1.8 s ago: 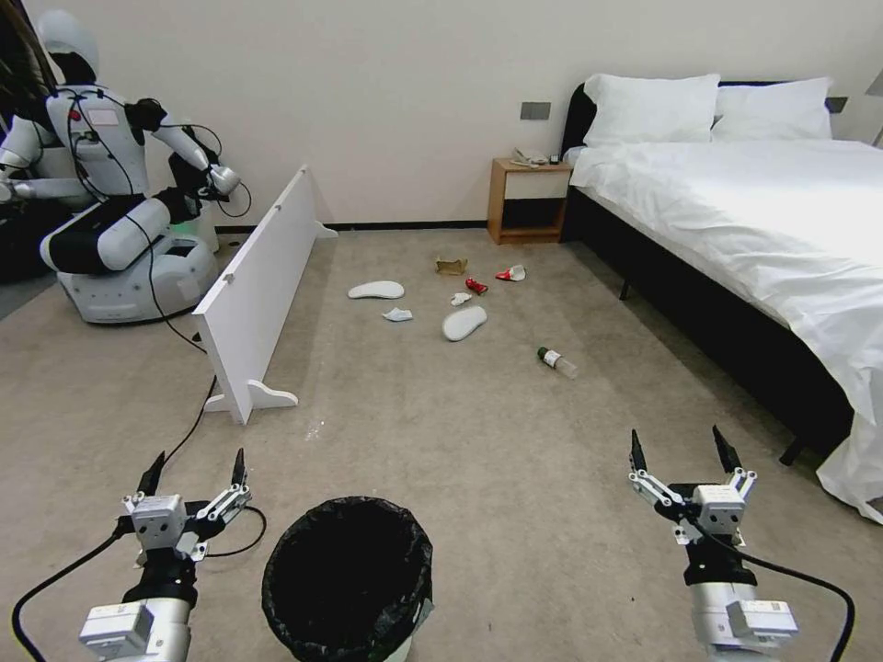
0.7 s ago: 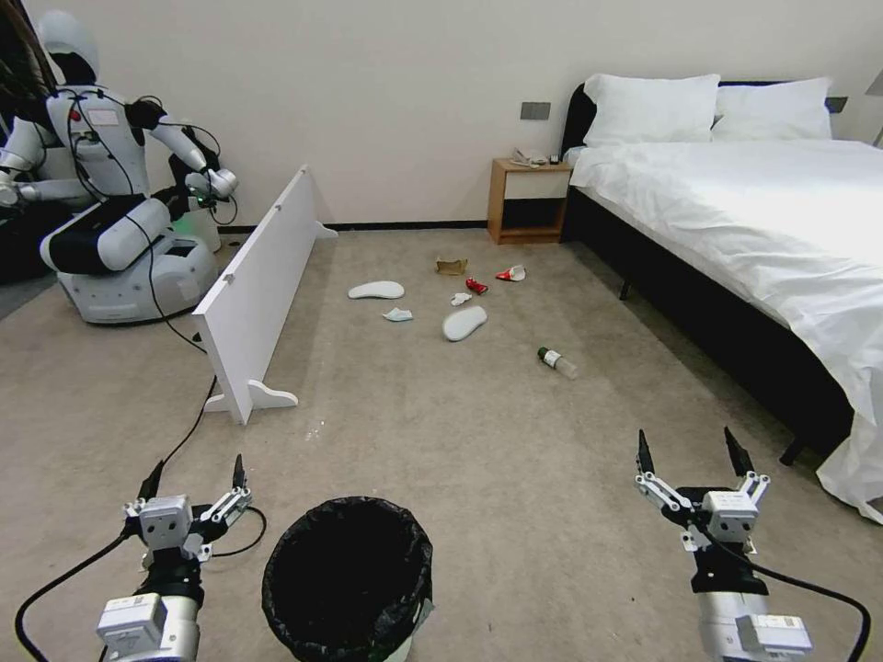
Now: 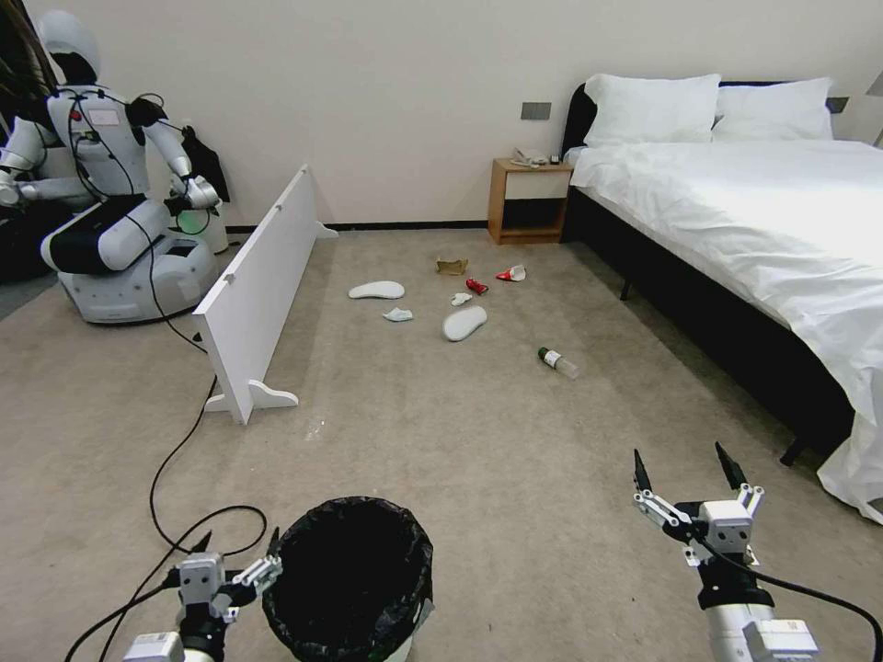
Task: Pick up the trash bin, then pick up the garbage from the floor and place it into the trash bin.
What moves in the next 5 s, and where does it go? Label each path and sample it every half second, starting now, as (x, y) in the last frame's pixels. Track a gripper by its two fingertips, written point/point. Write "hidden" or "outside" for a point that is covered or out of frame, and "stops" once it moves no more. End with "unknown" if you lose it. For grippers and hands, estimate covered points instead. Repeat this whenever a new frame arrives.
trash bin with black liner: (348, 586) (348, 586) (348, 586) (344, 586) (332, 587) (331, 588) (345, 589) (363, 574) (366, 570) (356, 568) (352, 567)
robot's left gripper: (209, 540)/(278, 535) (232, 584)/(297, 575) (252, 594)/(310, 581) (260, 582)/(301, 572) (257, 596)/(267, 594) (255, 601)/(263, 599) (278, 600)/(282, 599) (286, 560)/(289, 559) (284, 562)/(287, 561) (269, 564)/(272, 563) (274, 557)/(277, 556)
robot's right gripper: (719, 451)/(637, 457) (715, 457)/(633, 462) (708, 461)/(628, 466) (702, 462)/(623, 467) (705, 460)/(625, 465) (707, 458)/(625, 464) (707, 461)/(626, 467) (714, 473)/(631, 478) (718, 493)/(634, 497) (700, 507)/(620, 512) (698, 525)/(619, 527)

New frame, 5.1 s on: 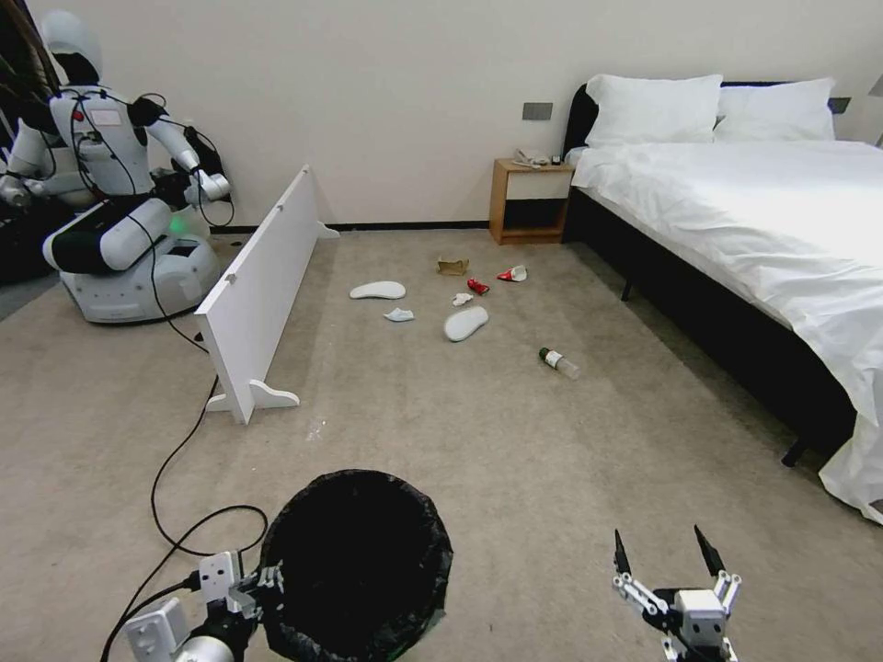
trash bin with black liner: (356, 568) (363, 568) (366, 561) (367, 566) (368, 571) (372, 576) stops
coffee bottle with green cap: (559, 363) (559, 363) (559, 363) (559, 363) (559, 363) (561, 367) (565, 375) (571, 388) (577, 402) (586, 421) (598, 449)
robot's left gripper: (276, 557)/(279, 556) (286, 557)/(289, 556) (288, 549)/(291, 548) (287, 558)/(290, 557) (290, 561)/(293, 561) (293, 564)/(295, 563) stops
robot's right gripper: (699, 531)/(619, 532) (691, 546)/(612, 550) (695, 540)/(616, 546) stops

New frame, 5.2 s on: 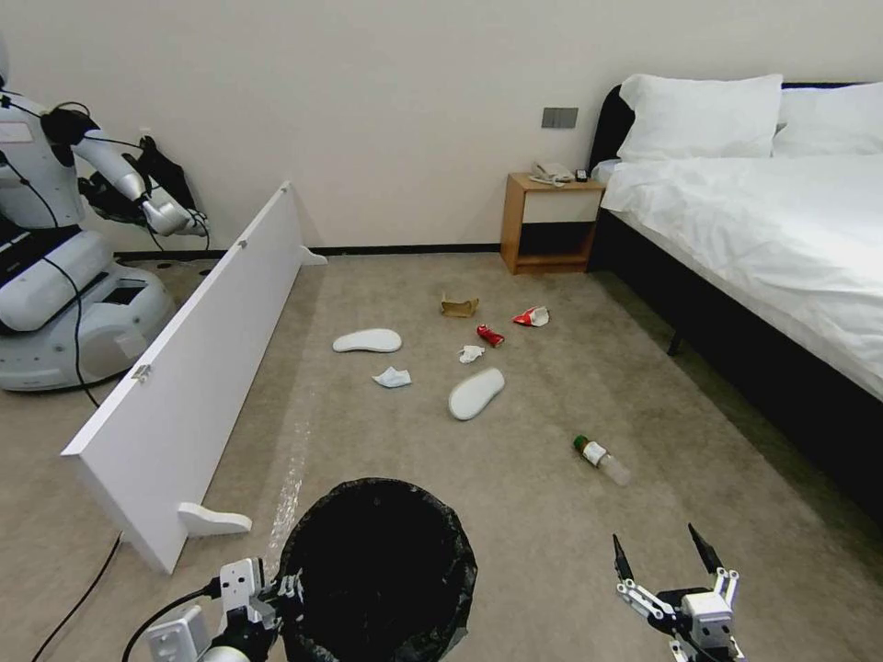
trash bin with black liner: (377, 576) (377, 576) (379, 576) (380, 576) (382, 576) (380, 578) (375, 581) (364, 583) stops
coffee bottle with green cap: (603, 461) (615, 494) (632, 534) (641, 553) (650, 573) (655, 585) stops
robot's left gripper: (299, 566)/(301, 565) (300, 564)/(302, 564) (300, 564)/(303, 563) (302, 563)/(304, 562) (302, 563)/(305, 562) (301, 566)/(304, 565) (295, 571)/(298, 570) (281, 578)/(284, 577) stops
robot's right gripper: (692, 533)/(617, 542) (692, 532)/(617, 541) (691, 532)/(616, 541) (690, 530)/(615, 539) (690, 529)/(615, 538) (699, 529)/(623, 538) (719, 536)/(648, 543) (686, 559)/(632, 575) (652, 582)/(603, 597) (682, 593)/(634, 611) (696, 592)/(648, 610)

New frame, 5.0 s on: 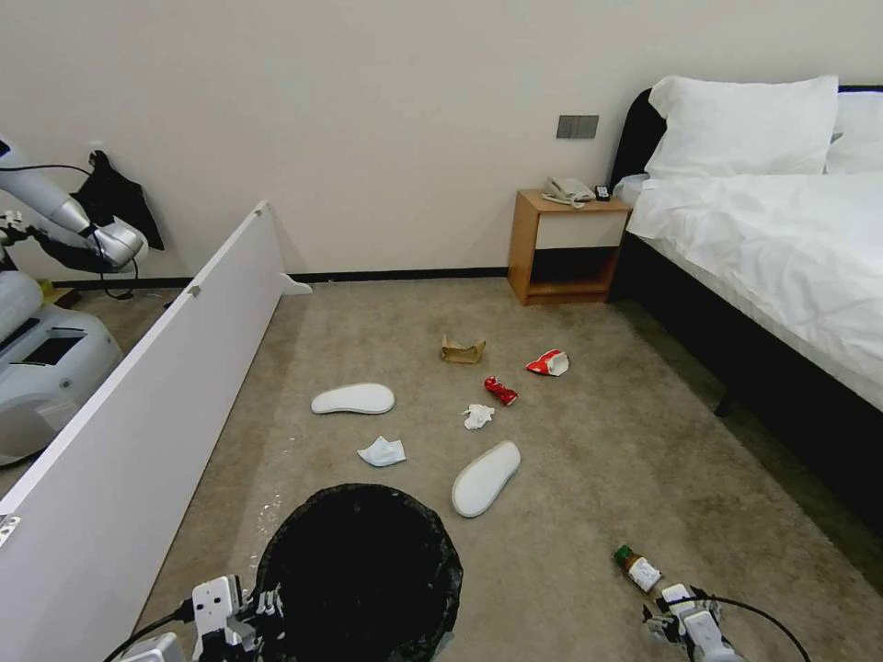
trash bin with black liner: (359, 583) (359, 583) (359, 583) (360, 582) (364, 583) (373, 590) (383, 601) (385, 592) (382, 577) (381, 565) (387, 570)
coffee bottle with green cap: (655, 585) (655, 585) (655, 583) (661, 588) (682, 557) (645, 482) (565, 396) (497, 390) (427, 430) (365, 469) (351, 496)
robot's left gripper: (275, 579)/(278, 578) (274, 579)/(277, 578) (276, 578)/(279, 577) (276, 578)/(279, 577) (280, 575)/(283, 574) (290, 579)/(293, 578) (299, 591)/(302, 590) (302, 568)/(305, 568) (310, 525)/(312, 525) (306, 527)/(308, 526) (310, 539)/(313, 539)
robot's right gripper: (696, 592)/(648, 610) (688, 586)/(641, 603) (679, 589)/(642, 601) (679, 604)/(664, 608) (695, 577)/(679, 581) (691, 468)/(672, 470) (564, 393)/(548, 404) (480, 399)/(471, 417) (420, 420)/(417, 441) (357, 475)/(354, 500) (342, 478)/(336, 504)

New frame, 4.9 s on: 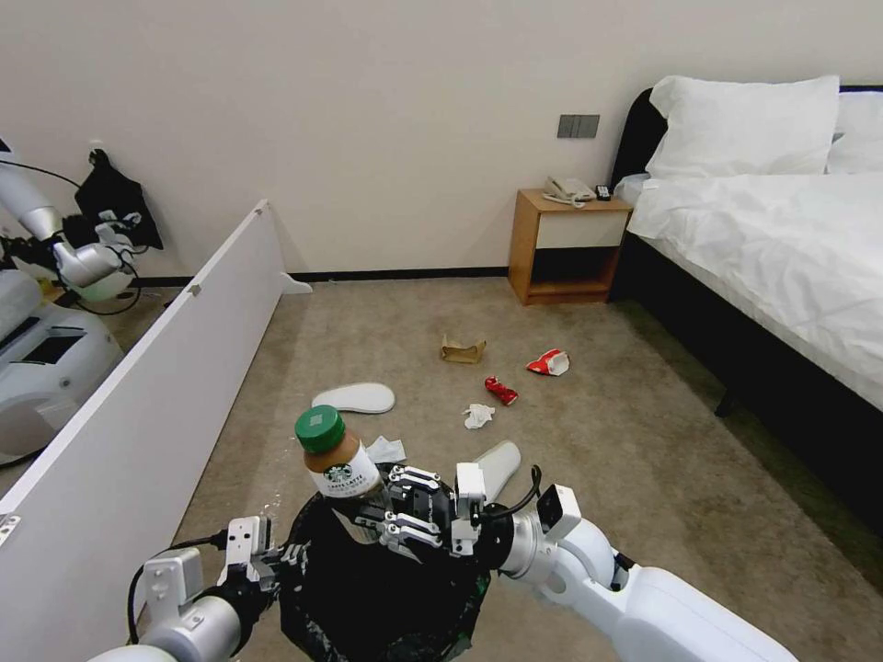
trash bin with black liner: (385, 568) (395, 576) (388, 576) (381, 576) (372, 580) (355, 599) (355, 608) (356, 618) stops
coffee bottle with green cap: (346, 476) (370, 576) (364, 589) (359, 601) (350, 615) (330, 637) (330, 648) (331, 659) stops
robot's left gripper: (308, 537)/(311, 536) (316, 547)/(319, 547) (318, 550)/(321, 549) (307, 550)/(310, 550) (296, 555)/(299, 555) (276, 584)/(279, 583) (273, 607)/(276, 606) (277, 609)/(280, 609) stops
robot's right gripper: (342, 479)/(336, 504) (360, 462)/(345, 524) (379, 448)/(361, 527) (510, 386)/(465, 406) (632, 484)/(577, 496) (636, 543)/(577, 559) (618, 544)/(562, 561) (615, 543)/(560, 560) stops

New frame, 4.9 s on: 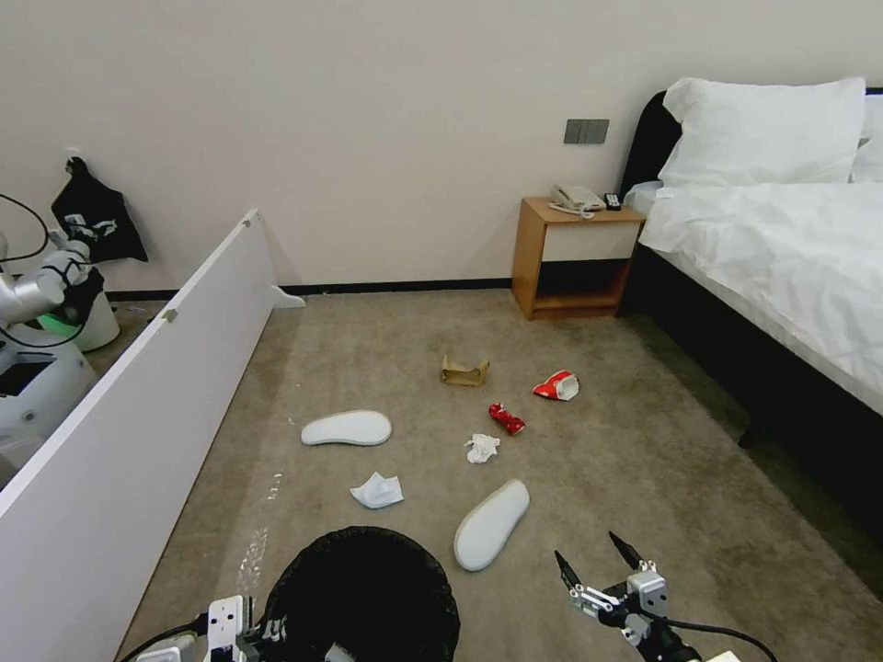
trash bin with black liner: (362, 621) (359, 622) (352, 622) (312, 626) (275, 624) (255, 617) (258, 615) (262, 615) (263, 617) (272, 616) (277, 615)
coffee bottle with green cap: (337, 660) (333, 660) (326, 660) hidden hidden (244, 660) (247, 660) (250, 660) (251, 660) (258, 660) (262, 660)
robot's left gripper: (282, 612)/(285, 611) (280, 613)/(283, 613) (273, 616)/(275, 615) (250, 628)/(253, 627) (185, 630)/(189, 629) (170, 630)/(173, 629) (174, 627)/(177, 626) (177, 628)/(181, 626) (179, 628)/(182, 627) (183, 629)/(186, 628) (198, 621)/(201, 620)
robot's right gripper: (613, 540)/(559, 557) (611, 540)/(557, 558) (603, 539)/(550, 560) (575, 542)/(522, 561) (538, 561)/(485, 580) (512, 594)/(458, 611) (516, 613)/(462, 624) (511, 615)/(458, 624) (488, 607)/(437, 623) (516, 614)/(465, 631) (529, 600)/(478, 612)

